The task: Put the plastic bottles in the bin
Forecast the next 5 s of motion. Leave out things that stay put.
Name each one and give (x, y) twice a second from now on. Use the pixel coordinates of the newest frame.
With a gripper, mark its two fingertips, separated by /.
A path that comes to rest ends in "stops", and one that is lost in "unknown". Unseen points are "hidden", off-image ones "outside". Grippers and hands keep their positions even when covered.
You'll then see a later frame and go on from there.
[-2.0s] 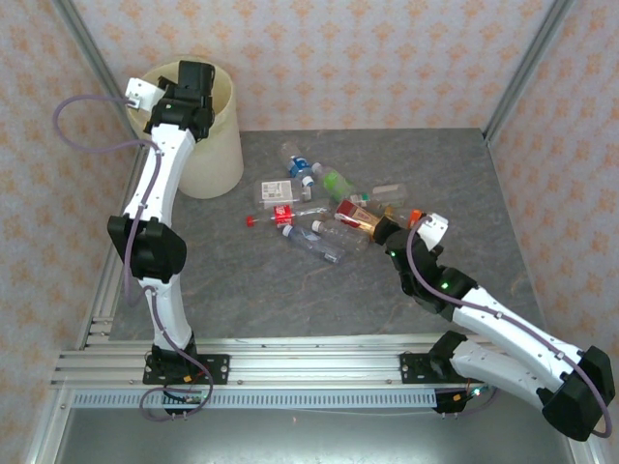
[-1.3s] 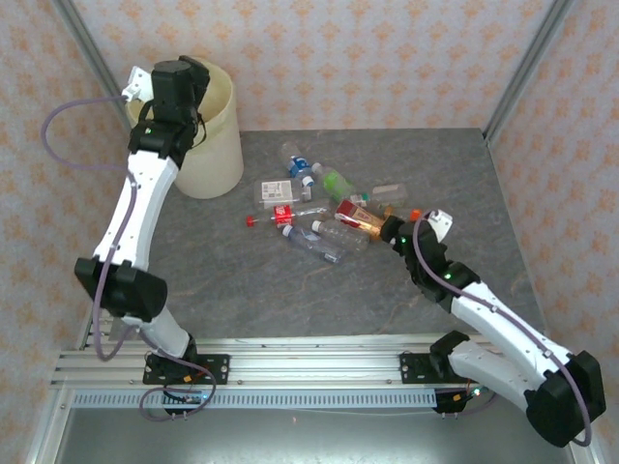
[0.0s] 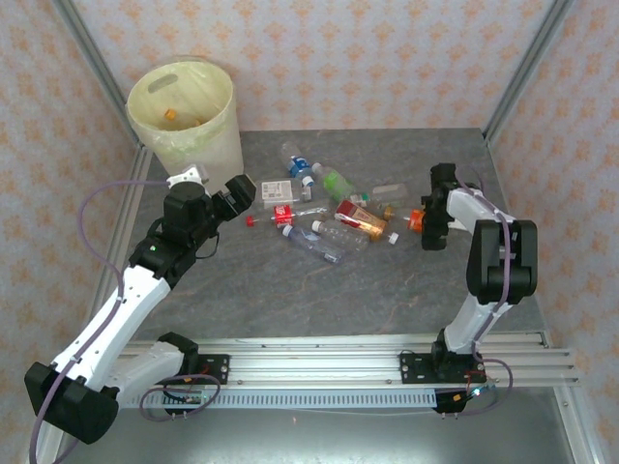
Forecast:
orange-label bottle: (407, 217) (406, 220) (396, 215) (385, 210) (374, 206) (347, 202) (334, 195) (326, 187) (293, 176) (236, 131) (187, 84)
robot's left gripper: (220, 198)/(247, 181) (217, 202)/(245, 185) (218, 202)/(246, 185) (246, 198)/(273, 187) (309, 193)/(334, 201) (333, 200)/(353, 212) (342, 200)/(352, 207) (328, 192)/(343, 197) (283, 184)/(302, 184) (218, 145)/(239, 137) (172, 97)/(192, 82)
robot's right gripper: (427, 213)/(429, 242) (427, 221)/(426, 243) (438, 213)/(437, 232) (433, 177)/(443, 193) (371, 178)/(384, 183) (345, 173)/(355, 175) (341, 169)/(349, 171) (345, 161)/(363, 169) (364, 161)/(386, 174) (371, 164)/(392, 178) (379, 169)/(401, 182)

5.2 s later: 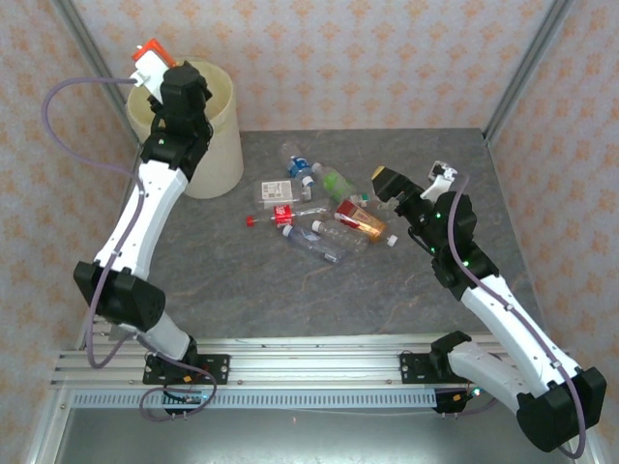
orange-label bottle: (169, 68) (156, 72) (164, 83) hidden hidden hidden hidden hidden hidden hidden hidden
bluish clear bottle: (314, 244) (314, 244) (314, 244) (314, 244) (314, 244) (314, 244) (314, 244) (314, 244) (314, 244) (311, 245) (302, 251)
robot's left gripper: (160, 87)/(178, 70) (156, 87)/(164, 66) (168, 94)/(171, 74) (173, 95)/(176, 61) (172, 87)/(179, 50) (204, 109)/(221, 75) (252, 196)/(274, 171) (275, 250)/(300, 228) (291, 248)/(312, 229) (293, 247)/(311, 233) (291, 251)/(306, 242)
robot's right gripper: (380, 169)/(402, 182) (380, 174)/(403, 184) (380, 179)/(404, 187) (378, 185)/(404, 192) (378, 185)/(404, 192) (388, 189)/(415, 202) (376, 211)/(404, 223) (404, 209)/(430, 230) (418, 216)/(444, 238) stops

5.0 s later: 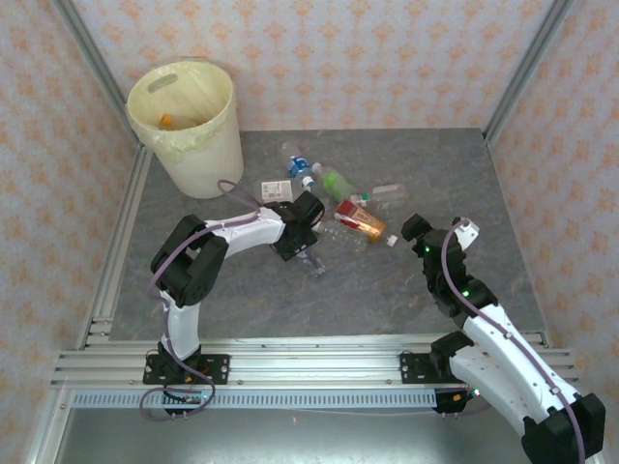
bluish clear bottle: (302, 251) (293, 209) (284, 164) (211, 104) (193, 85) (203, 93) (207, 99) (209, 105) (211, 111) stops
robot's left gripper: (291, 251)/(306, 242) (288, 233)/(301, 226) (266, 150)/(281, 143) (190, 97)/(205, 85) (155, 59)/(170, 48) (187, 67)/(203, 63) (198, 72)/(220, 69) (197, 77)/(227, 72) (197, 79)/(228, 66) (207, 99)/(237, 80) (214, 144)/(243, 129)
robot's right gripper: (418, 219)/(445, 241) (410, 217)/(437, 237) (404, 210)/(431, 226) (406, 208)/(433, 224) (406, 209)/(434, 224) (408, 211)/(436, 226) (408, 213)/(436, 228) (408, 213)/(436, 228) (387, 225)/(417, 235) (367, 230)/(394, 244) (355, 234)/(372, 257)

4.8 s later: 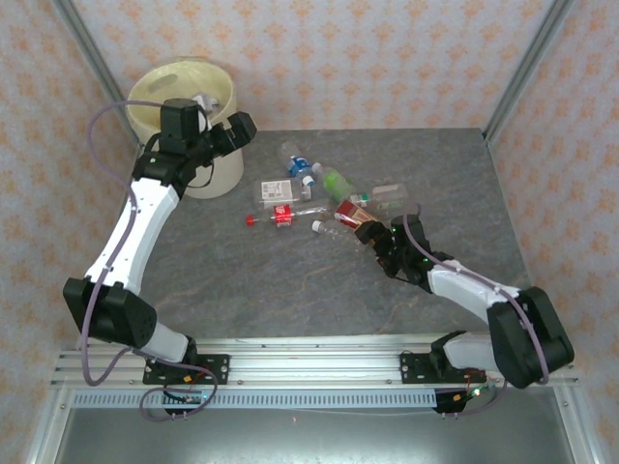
clear bottle with white cap: (341, 234) (339, 233) (337, 232) (335, 231) (333, 208) (331, 176) (319, 172) (316, 171) (303, 167) (286, 161) hidden
robot's left gripper: (220, 140)/(249, 124) (203, 153)/(235, 138) (204, 161)/(236, 147) (206, 168)/(237, 153) (220, 175)/(246, 157) (277, 180)/(294, 160) (299, 176)/(313, 156) (305, 166)/(314, 151) (304, 167)/(313, 156) (267, 153)/(282, 142) (206, 125)/(227, 115)
robot's right gripper: (359, 233)/(377, 256) (351, 229)/(366, 251) (347, 224)/(361, 247) (345, 229)/(355, 245) (347, 218)/(355, 229) (349, 180)/(354, 190) (333, 179)/(337, 187) (331, 177)/(334, 185) (327, 177)/(332, 190) (340, 180)/(354, 194) (363, 190)/(381, 207)

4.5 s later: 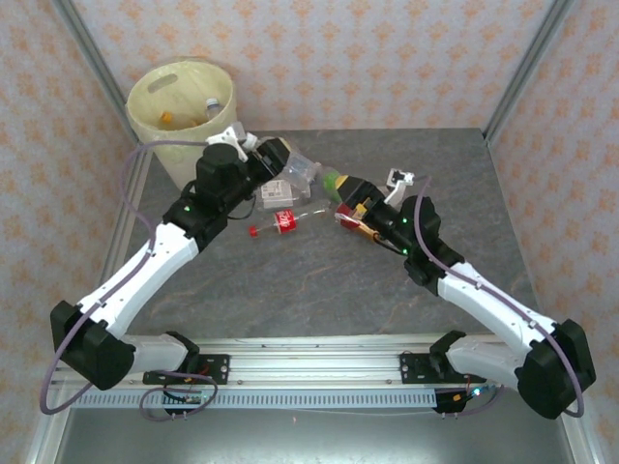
red and gold label bottle: (364, 223) (364, 223) (364, 223) (364, 223) (364, 223) (364, 223) (364, 223) (364, 223) (360, 225) (356, 228) (347, 221)
robot's left gripper: (270, 155)/(284, 145) (210, 127)/(230, 117) (150, 92)/(172, 79) (130, 96)/(152, 84) (124, 101)/(157, 79) (152, 118)/(186, 93) (146, 178)/(179, 152) (139, 204)/(171, 177) (143, 207)/(175, 181) (185, 218)/(213, 196) (252, 205)/(278, 192)
robot's right gripper: (339, 180)/(353, 194) (362, 189)/(381, 206) (364, 193)/(384, 210) (366, 195)/(387, 211) (366, 196)/(387, 212) (364, 203)/(390, 215) (365, 217)/(400, 214) (362, 236)/(387, 215) (356, 246)/(376, 227) (357, 252)/(371, 239) (343, 242)/(358, 229)

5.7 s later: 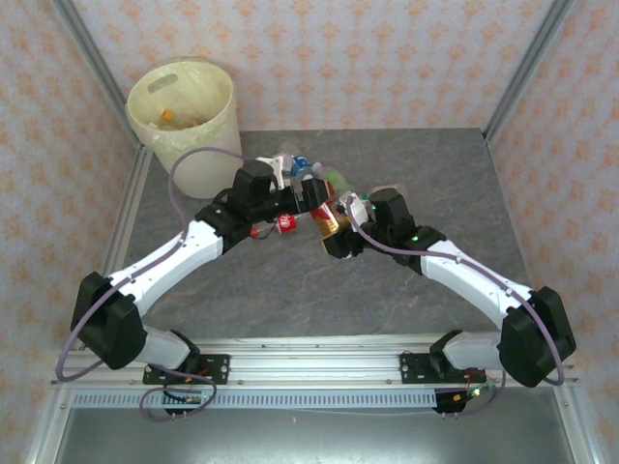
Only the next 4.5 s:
red and gold label bottle: (331, 218) (330, 215) (329, 215) (317, 210) (270, 165) (223, 121) (196, 95) (200, 101) (204, 106) (201, 113)
robot's left gripper: (299, 195)/(326, 189) (311, 194)/(338, 186) (318, 191)/(336, 186) (306, 191)/(325, 185) (235, 161)/(256, 150) (178, 116)/(201, 99) (137, 86)/(152, 62) (142, 78)/(157, 56) (165, 85)/(189, 61) (178, 79)/(205, 54)
robot's right gripper: (324, 239)/(337, 227) (321, 237)/(334, 225) (319, 236)/(336, 222) (318, 226)/(344, 208) (340, 209)/(372, 197) (354, 206)/(390, 197) (367, 220)/(402, 213) (370, 222)/(406, 217) (371, 225)/(406, 219) (375, 223)/(411, 220)

